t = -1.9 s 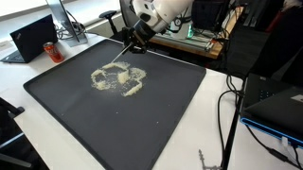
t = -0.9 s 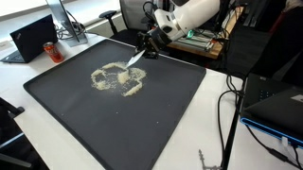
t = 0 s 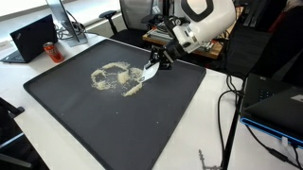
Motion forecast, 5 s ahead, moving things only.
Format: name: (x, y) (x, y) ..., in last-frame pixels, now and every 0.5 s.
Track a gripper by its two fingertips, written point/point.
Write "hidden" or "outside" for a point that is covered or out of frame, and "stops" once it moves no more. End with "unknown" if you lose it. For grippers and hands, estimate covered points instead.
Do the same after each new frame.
white scraper: (151, 71) (155, 75) (157, 74) (154, 70) (147, 64) (141, 58) (125, 54) (111, 50) (98, 46) (85, 41) (82, 46)
gripper: (147, 69)/(147, 69) (152, 73)/(153, 74) (154, 73)/(154, 73) (154, 68)/(155, 68) (151, 62)/(152, 62) (140, 55)/(140, 55) (125, 54)/(126, 54) (113, 48)/(114, 49) (100, 43)/(101, 43) (91, 43)/(92, 43) (92, 46)/(93, 46)

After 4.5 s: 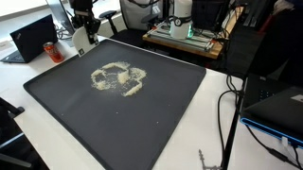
white scraper: (84, 41) (82, 46) (79, 52) (80, 54) (83, 56) (87, 53) (90, 51) (93, 51) (96, 51) (100, 51) (104, 49)
gripper: (91, 43)/(92, 43) (93, 46)/(93, 46) (87, 52)/(87, 52) (81, 58)/(81, 59) (89, 54)/(90, 54) (92, 52)/(93, 52) (97, 53)/(97, 53) (97, 55)/(97, 55) (101, 54)/(101, 54) (105, 54)/(105, 54) (109, 53)/(109, 53)

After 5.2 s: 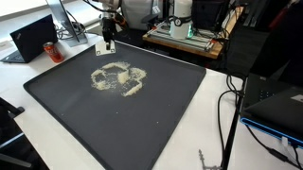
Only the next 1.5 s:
white scraper: (105, 48) (99, 37) (97, 29) (101, 26)
gripper: (110, 51)/(109, 50) (104, 41)/(104, 41) (100, 34)/(100, 34) (110, 32)/(111, 32)

